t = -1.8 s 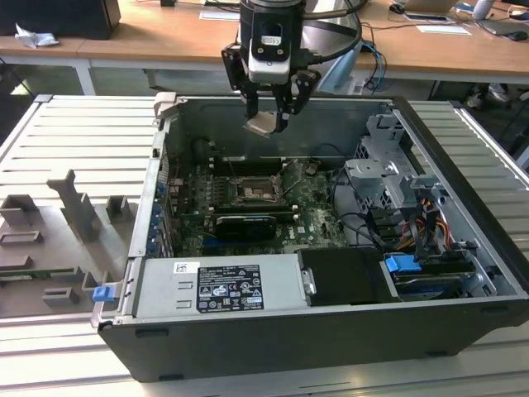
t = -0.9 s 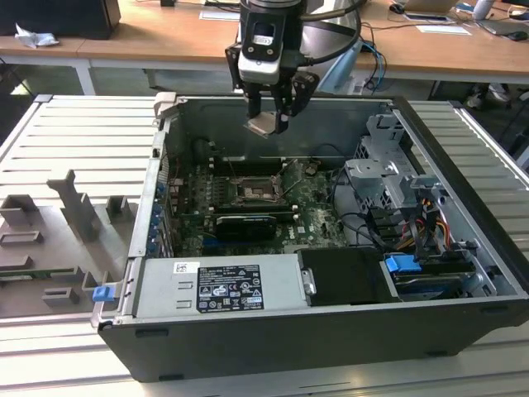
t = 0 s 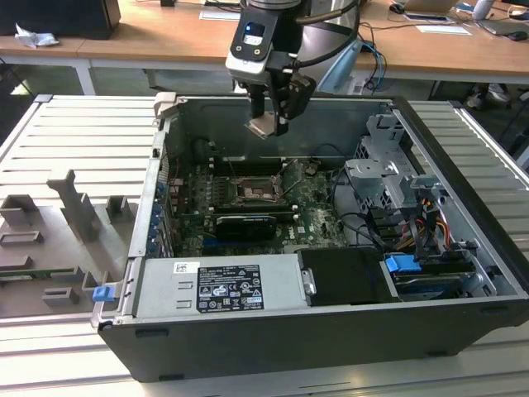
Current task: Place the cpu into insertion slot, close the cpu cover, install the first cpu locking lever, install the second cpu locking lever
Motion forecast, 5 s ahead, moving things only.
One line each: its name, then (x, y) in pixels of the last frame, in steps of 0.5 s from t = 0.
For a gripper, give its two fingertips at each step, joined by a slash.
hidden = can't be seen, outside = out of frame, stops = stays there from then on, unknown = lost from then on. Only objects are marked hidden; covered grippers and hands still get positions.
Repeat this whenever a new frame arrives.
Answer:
square silver CPU chip: (264, 126) (264, 127) (264, 129) (265, 131) (265, 134) (265, 136) (265, 140) (264, 144) (264, 149) (264, 152) (263, 155)
gripper: (279, 136)/(259, 122) (278, 139)/(261, 123) (278, 141)/(263, 125) (277, 143)/(264, 127) (276, 146)/(266, 129) (275, 150)/(267, 132) (274, 154)/(268, 136) (273, 158)/(268, 140) (272, 162)/(267, 144) (272, 166)/(267, 148) (271, 170)/(267, 152)

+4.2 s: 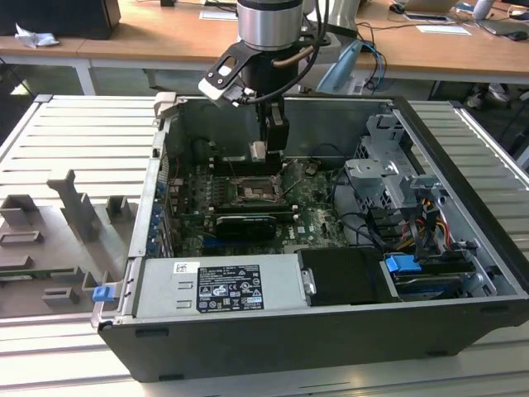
square silver CPU chip: (264, 151) (263, 153) (263, 156) (263, 159) (263, 162) (262, 164) (262, 166) (262, 169) (261, 173) (260, 177) (259, 180)
gripper: (272, 164)/(267, 146) (272, 167)/(267, 149) (271, 171)/(267, 153) (271, 173)/(266, 155) (270, 175)/(266, 157) (270, 178)/(266, 160) (269, 180)/(266, 162) (269, 183)/(265, 165) (268, 187)/(265, 169) (266, 192)/(262, 174) (265, 195)/(262, 177)

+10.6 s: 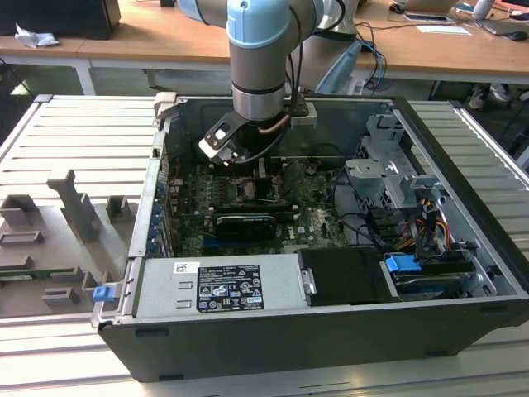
gripper: (262, 202)/(260, 186) (261, 202)/(260, 185) (261, 202)/(260, 185) (261, 202)/(259, 183) (262, 201)/(260, 181) (261, 197)/(260, 182) (261, 192)/(260, 186) (260, 189)/(260, 189) (260, 188)/(260, 188) (260, 186)/(260, 186) (261, 180)/(261, 179)

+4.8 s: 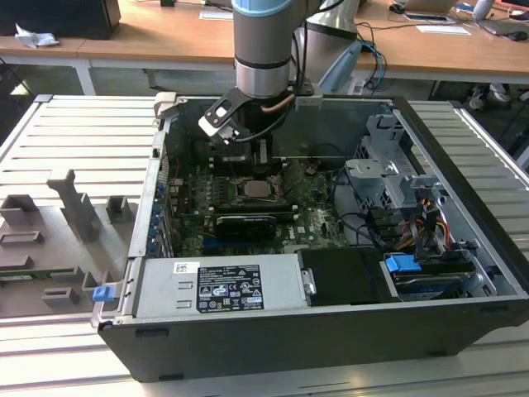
gripper: (261, 183)/(261, 183) (261, 174)/(261, 173) (262, 168)/(262, 168) (262, 169)/(262, 169) (265, 169)/(265, 168) (266, 163)/(266, 163) (274, 163)/(274, 163) (280, 163)/(280, 163) (284, 166)/(284, 165) (290, 166)/(290, 165) (294, 166)/(294, 165)

